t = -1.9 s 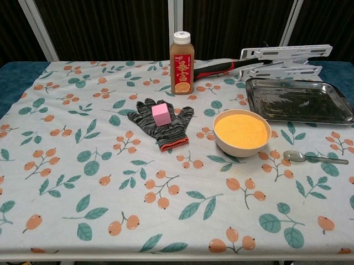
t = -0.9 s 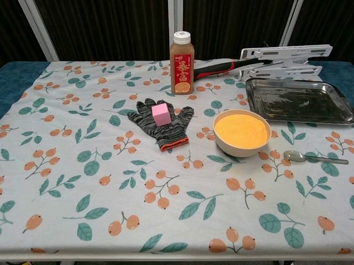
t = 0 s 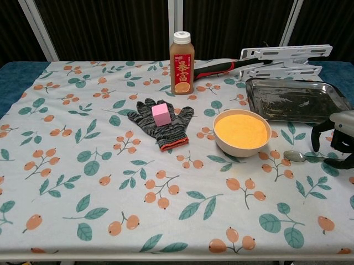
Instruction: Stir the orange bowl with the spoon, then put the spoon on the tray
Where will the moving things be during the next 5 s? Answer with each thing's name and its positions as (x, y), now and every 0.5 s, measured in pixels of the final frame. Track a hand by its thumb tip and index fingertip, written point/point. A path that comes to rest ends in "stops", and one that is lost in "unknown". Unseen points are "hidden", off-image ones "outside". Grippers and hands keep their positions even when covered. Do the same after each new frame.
metal spoon: (311, 158) (313, 161) (302, 132) (264, 118) (247, 121) (245, 123) (245, 123) (246, 122) (252, 107) (251, 109) (243, 116)
five-fingered robot hand: (324, 161)/(316, 151) (319, 163)/(314, 157) (305, 136)/(303, 132) (267, 120)/(265, 115) (256, 119)/(240, 105) (255, 123)/(242, 111) (254, 125)/(247, 118) (254, 121)/(249, 117) (259, 101)/(254, 99) (256, 99)/(249, 97) (249, 106)/(241, 103)

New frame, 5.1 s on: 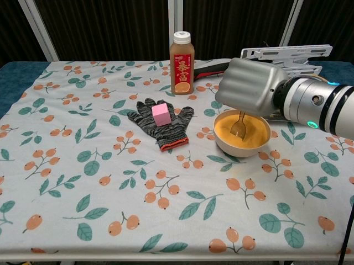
metal spoon: (241, 118) (256, 101) (242, 118) (243, 116) (241, 105) (245, 121) (244, 110) (247, 110) (247, 108) (255, 100) (263, 98)
five-fingered robot hand: (248, 107)/(240, 104) (262, 90)/(254, 89) (248, 109)/(240, 107) (249, 105)/(241, 103) (247, 96)/(239, 93) (249, 112)/(241, 110) (249, 101)/(240, 99) (251, 101)/(243, 99) (252, 99)/(244, 97) (261, 91)/(253, 89) (271, 90)/(264, 88)

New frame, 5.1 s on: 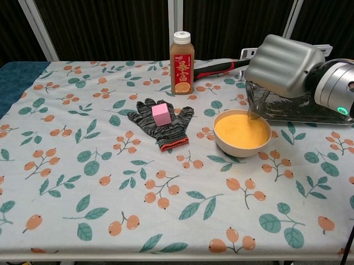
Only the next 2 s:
metal spoon: (264, 98) (295, 91) (304, 101) (301, 105) (301, 105)
five-fingered robot hand: (273, 90)/(265, 88) (303, 89)/(298, 85) (314, 99)/(307, 90) (320, 102)/(304, 77) outside

